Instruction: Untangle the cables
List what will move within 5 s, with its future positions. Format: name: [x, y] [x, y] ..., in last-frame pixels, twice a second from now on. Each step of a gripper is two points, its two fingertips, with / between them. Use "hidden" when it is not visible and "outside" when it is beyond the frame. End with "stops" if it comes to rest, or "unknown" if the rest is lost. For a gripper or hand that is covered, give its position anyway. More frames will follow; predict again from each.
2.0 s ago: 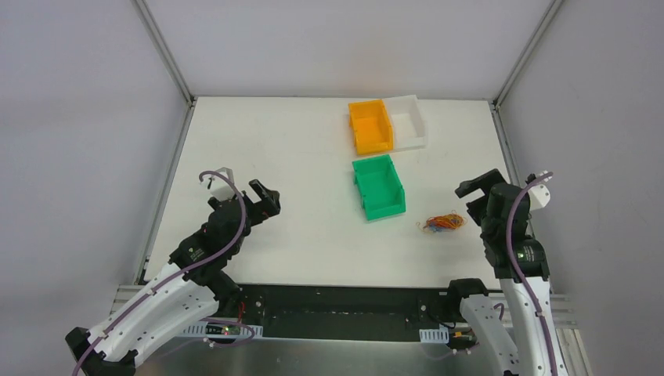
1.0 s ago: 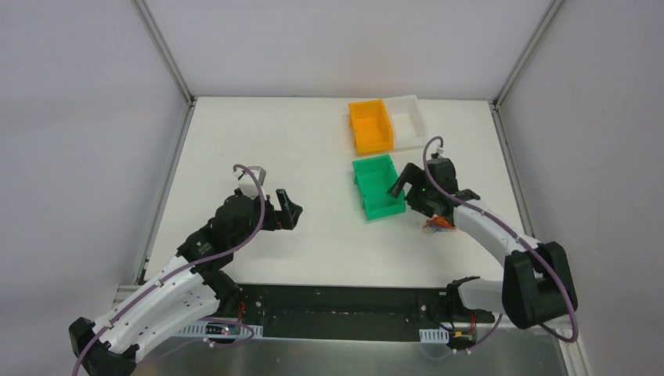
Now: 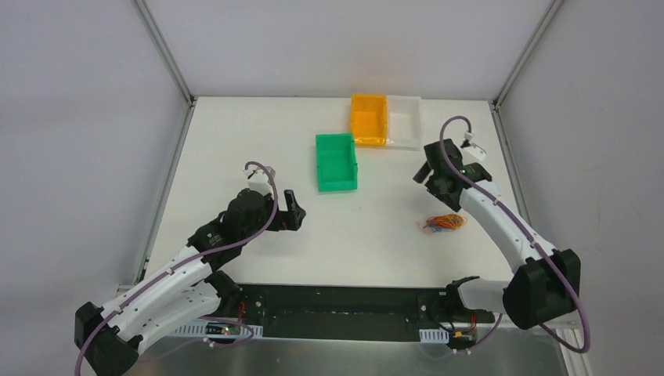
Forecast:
red-orange cable: [444, 222] [443, 222] [429, 222] [372, 222] [369, 220] [370, 220] [370, 222] [370, 221] [385, 213] [385, 213] [355, 213]
blue cable: [441, 224] [440, 224] [427, 225] [373, 226] [370, 224] [371, 224] [371, 225] [372, 224] [388, 215] [391, 214] [365, 213]
yellow cable: [445, 222] [444, 222] [429, 222] [372, 223] [370, 222] [370, 222] [370, 223] [369, 221] [375, 214] [366, 214] [333, 211]
robot's left gripper: [276, 209]/[304, 211] [283, 211]/[310, 215] [284, 212]/[311, 215] [300, 211]/[326, 215] [340, 210]/[360, 214] [359, 216]/[363, 216] [363, 218]/[363, 218] [361, 218]/[361, 219] [327, 207]/[328, 207] [300, 209]/[300, 209] [260, 202]/[260, 202]
robot's right gripper: [425, 181]/[451, 200] [447, 218]/[465, 238] [432, 220]/[432, 220] [370, 204]/[392, 218] [394, 211]/[412, 223] [382, 220]/[398, 228] [373, 227]/[387, 233] [375, 230]/[375, 230] [397, 220]/[397, 220] [405, 220]/[405, 220] [409, 211]/[425, 222]

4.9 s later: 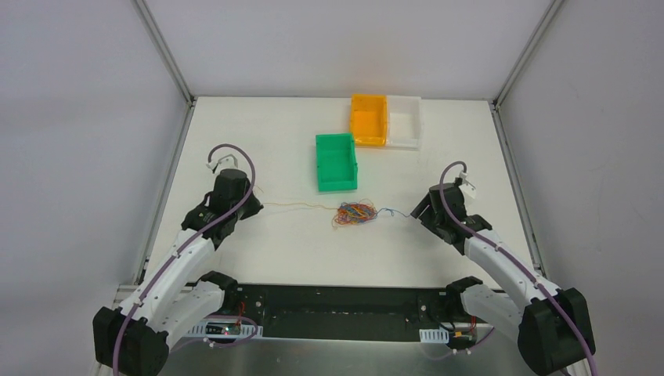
red-orange cable: [355, 213] [355, 213] [355, 213] [355, 213] [356, 214] [359, 215] [368, 218] [374, 221] stops
yellow cable: [332, 211] [343, 215] [346, 219] [348, 222] [348, 223] [350, 224] [361, 228] [366, 231] stops
robot's left gripper: [257, 201]/[258, 201] [290, 215]/[312, 216] [321, 201]/[342, 208] [342, 190]/[359, 200] [353, 208]/[365, 219] [358, 214]/[358, 215] [368, 207]/[369, 207] [355, 209]/[371, 216] [371, 217]/[372, 218] stops
robot's right gripper: [414, 211]/[430, 222] [378, 209]/[399, 219] [374, 207]/[386, 214] [381, 213]/[393, 220] [386, 213]/[398, 221] [384, 218]/[396, 226] [380, 218]/[390, 226] [383, 215]/[394, 223] [387, 215]/[397, 222] [378, 221]/[390, 227] [371, 218]/[380, 222]

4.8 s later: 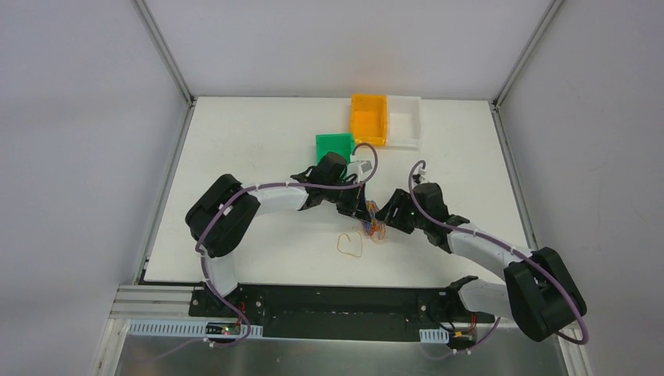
red-orange cable: [373, 221] [384, 215] [395, 213] [399, 216] [399, 218] [399, 218] [398, 218] [385, 224] [374, 229] stops
blue cable: [370, 218] [374, 214] [376, 212] [379, 215] [381, 216] [381, 216] [381, 221] [370, 229] [359, 234] stops
yellow cable: [364, 231] [373, 225] [377, 220] [379, 221] [383, 222] [383, 222] [383, 223] [373, 230] [363, 235] stops
robot's left gripper: [372, 219]/[373, 219] [368, 217]/[368, 217] [325, 206]/[326, 206] [310, 215]/[323, 218] [335, 211]/[349, 216] [357, 196]/[376, 203] [377, 212]/[393, 218] [368, 225]/[368, 225] [361, 225]/[361, 225] stops
robot's right gripper: [374, 216]/[385, 221] [378, 220]/[378, 220] [419, 215]/[419, 215] [411, 207]/[427, 216] [398, 207]/[413, 214] [410, 205]/[422, 214] [410, 209]/[422, 218] [408, 212]/[421, 222] [389, 222]/[403, 230] [378, 227]/[393, 232] [375, 218]/[390, 222]

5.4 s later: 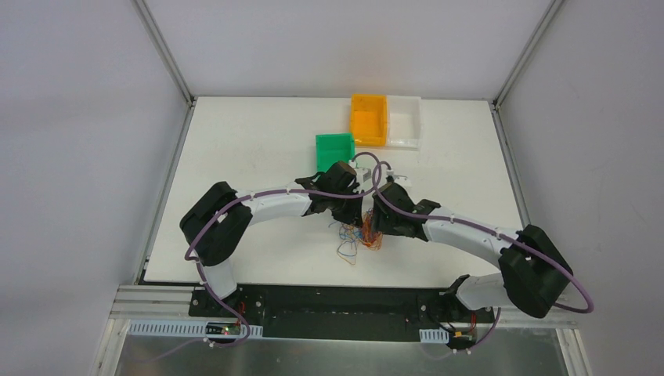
red-orange cable: [370, 230] [368, 221] [362, 221] [355, 221] [349, 220] [353, 217] [357, 213] [368, 206] [365, 206] [354, 211] [354, 211]
blue cable: [356, 234] [345, 226] [341, 224] [338, 222] [335, 220] [337, 218] [339, 215] [361, 205] [362, 204] [348, 210] [346, 212]
yellow cable: [361, 235] [352, 226] [339, 227] [327, 227] [315, 227] [318, 230] [322, 234] [342, 230] [344, 231] [335, 235] [335, 235]
robot's left gripper: [362, 224]/[362, 225] [334, 215]/[334, 215] [291, 211]/[292, 211] [283, 211]/[304, 212] [320, 194]/[341, 205] [342, 219]/[347, 222] [353, 215]/[353, 216] [369, 212]/[369, 212] [355, 202]/[355, 202] [352, 209]/[353, 209] [349, 211]/[350, 211]
robot's right gripper: [374, 226]/[390, 228] [387, 220]/[403, 223] [417, 210]/[434, 220] [403, 206]/[423, 217] [367, 218]/[384, 224] [368, 220]/[387, 226] [369, 223]/[389, 228] [386, 213]/[406, 219] [383, 221]/[405, 226] [362, 219]/[384, 223] [352, 209]/[370, 213]

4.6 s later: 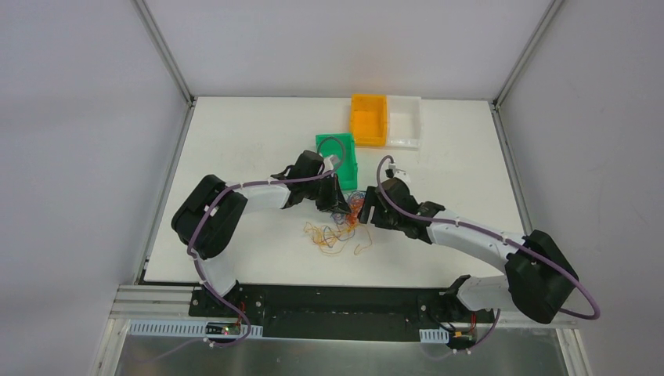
red-orange cable: [354, 211] [354, 211] [362, 206] [370, 202] [383, 197] [392, 197] [388, 207] [358, 212] [351, 213] stops
blue cable: [347, 211] [345, 212] [355, 207] [364, 203] [378, 198] [378, 192] [342, 203] [315, 213] [305, 221] [304, 224] [303, 226]
yellow cable: [335, 235] [335, 235] [339, 232] [341, 230] [348, 224] [360, 219] [374, 221] [347, 220] [340, 219] [342, 222] [343, 225]
robot's left gripper: [351, 210]/[351, 210] [349, 211]/[350, 211] [358, 208]/[358, 208] [366, 204]/[366, 204] [385, 203]/[385, 203] [378, 196]/[379, 196] [319, 192]/[319, 192] [287, 203]/[293, 203] [279, 200]/[307, 203] [304, 200]/[330, 207] [329, 212]/[340, 215]
robot's right gripper: [359, 215]/[380, 219] [354, 208]/[370, 213] [372, 213]/[386, 223] [366, 208]/[375, 214] [366, 203]/[373, 209] [385, 198]/[386, 199] [424, 213]/[434, 224] [428, 211]/[443, 224] [408, 205]/[430, 216] [369, 213]/[389, 216] [361, 210]/[379, 212]

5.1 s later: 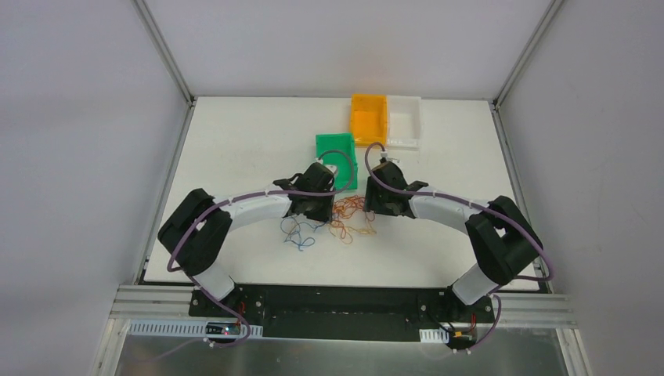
red-orange cable: [350, 213] [318, 216] [312, 218] [313, 220] [313, 221] [314, 220] [327, 208] [363, 194] [359, 193] [355, 208] [353, 216]
blue cable: [302, 228] [281, 235] [273, 239] [273, 239] [273, 239] [273, 238] [279, 227] [296, 202] [317, 210] stops
yellow cable: [342, 225] [309, 226] [301, 227] [302, 228] [303, 228] [303, 228] [306, 225] [319, 217] [340, 216] [348, 216] [349, 217]
robot's left gripper: [327, 218]/[331, 218] [296, 208]/[297, 208] [290, 212]/[293, 212] [285, 212]/[312, 211] [286, 213]/[312, 213] [285, 212]/[307, 212] [288, 204]/[288, 204] [261, 197]/[262, 197] [281, 198]/[303, 199] [325, 177]/[346, 194] [332, 175]/[351, 193]
robot's right gripper: [366, 207]/[381, 209] [412, 209]/[423, 215] [413, 205]/[427, 214] [409, 207]/[428, 219] [359, 210]/[377, 211] [321, 218]/[336, 212] [355, 206]/[355, 206] [439, 197]/[439, 197] [405, 193]/[405, 193] [396, 181]/[396, 181] [384, 202]/[397, 206]

